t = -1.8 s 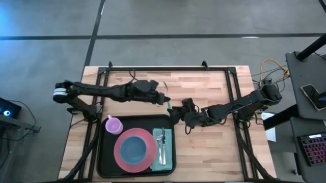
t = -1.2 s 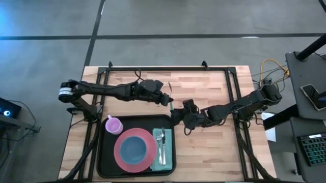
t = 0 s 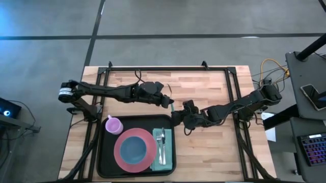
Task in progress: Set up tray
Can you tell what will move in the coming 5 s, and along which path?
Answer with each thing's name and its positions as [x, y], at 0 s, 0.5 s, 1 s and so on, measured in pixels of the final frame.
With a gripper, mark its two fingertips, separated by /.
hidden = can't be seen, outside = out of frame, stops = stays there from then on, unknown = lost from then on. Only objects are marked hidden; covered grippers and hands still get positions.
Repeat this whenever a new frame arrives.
spoon with green handle: [172, 100] [173, 100] [173, 101] [167, 130] [161, 153] [163, 151] [165, 149] [167, 148] [169, 148] [169, 146] [170, 145]
robot's left gripper: [173, 101]/[174, 101] [173, 101]/[174, 101] [164, 104]/[165, 105] [147, 104]/[147, 105] [136, 105]/[137, 106] [138, 106]/[139, 106] stops
robot's right gripper: [172, 112]/[173, 111] [172, 111]/[173, 111] [172, 113]/[173, 113] [168, 143]/[168, 143] [161, 164]/[161, 164] [166, 163]/[167, 163] [168, 159]/[168, 159] [168, 157]/[168, 157] [168, 160]/[170, 161] [170, 155]/[171, 156] [179, 142]/[181, 142]

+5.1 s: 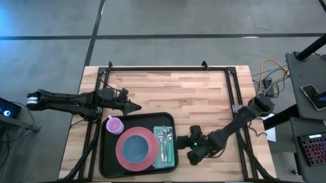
robot's left gripper: [141, 107]/[141, 108] [138, 109]/[138, 110] [132, 121]/[130, 123] [137, 111]/[136, 112] [130, 99]/[128, 101] [127, 101]/[126, 103] [124, 102]/[123, 104] [129, 106]/[129, 108] [131, 109]/[130, 110] [128, 111]/[127, 113] [128, 113]/[127, 115]
robot's right gripper: [180, 139]/[182, 139] [179, 134]/[180, 133] [172, 150]/[171, 149] [172, 120]/[171, 118] [191, 104]/[191, 102] [200, 104]/[199, 102] [204, 105]/[204, 104] [205, 105]/[205, 103] [206, 105]/[206, 103] [212, 101]/[211, 99] [211, 101]/[211, 99]

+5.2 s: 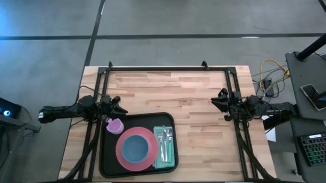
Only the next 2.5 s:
robot's left gripper: [128, 113]/[127, 115] [130, 115]/[129, 117] [132, 117]/[131, 118] [133, 118]/[132, 120] stops

